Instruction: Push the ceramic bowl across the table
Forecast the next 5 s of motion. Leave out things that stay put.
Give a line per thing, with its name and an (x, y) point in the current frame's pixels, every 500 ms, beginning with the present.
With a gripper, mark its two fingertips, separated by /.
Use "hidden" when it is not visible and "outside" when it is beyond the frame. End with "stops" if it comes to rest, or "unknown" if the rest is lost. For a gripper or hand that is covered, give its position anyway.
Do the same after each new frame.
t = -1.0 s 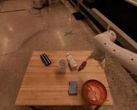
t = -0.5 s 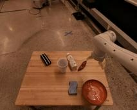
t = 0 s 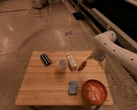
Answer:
red ceramic bowl: (95, 92) (95, 92) (95, 92) (95, 92) (95, 92) (95, 92) (95, 92) (95, 91) (96, 85) (96, 81) (95, 76)
robot's right gripper: (100, 68)/(86, 60) (100, 68)/(86, 60) (100, 68)/(86, 60) (99, 71)/(85, 63) (98, 81)/(84, 73) (95, 86)/(82, 77) (93, 85)/(80, 76) (93, 81)/(82, 72) (93, 76)/(82, 68) (92, 72)/(82, 64) (90, 68)/(80, 61)

